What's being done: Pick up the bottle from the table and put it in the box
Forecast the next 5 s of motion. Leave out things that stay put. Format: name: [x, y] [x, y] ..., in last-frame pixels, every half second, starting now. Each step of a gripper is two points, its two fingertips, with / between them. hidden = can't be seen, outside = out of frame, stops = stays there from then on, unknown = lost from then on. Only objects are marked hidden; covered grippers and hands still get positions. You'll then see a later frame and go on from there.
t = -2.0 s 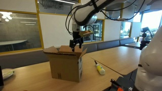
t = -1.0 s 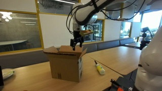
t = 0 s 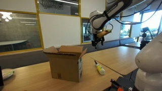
white spray bottle with yellow label: [100, 69] [100, 69] [100, 69] [100, 69] [100, 69] [100, 69] [100, 69] [101, 69] [99, 66] [96, 58] [93, 49]
gripper: [102, 45]/[96, 48] [108, 54]/[101, 57] [106, 61]/[99, 63] [107, 69]/[100, 71] [106, 71]/[100, 73] [105, 70]/[99, 71] [105, 71]/[99, 72] [104, 71]/[100, 72] [102, 69]/[98, 70] [99, 61]/[95, 62] [96, 51]/[92, 52]

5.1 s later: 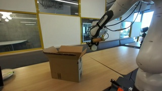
white spray bottle with yellow label: [92, 46] [84, 39] [75, 39] [67, 42] [64, 48] hidden hidden hidden hidden hidden hidden
gripper: [95, 48]/[91, 49] [87, 41]/[83, 42] [78, 41]/[74, 41] [71, 44]/[66, 44] [68, 50]/[63, 50] [72, 55]/[68, 56] [75, 57]/[71, 58] [76, 55]/[72, 57] [81, 46]/[77, 48] [91, 35]/[86, 38] [98, 33]/[93, 35]

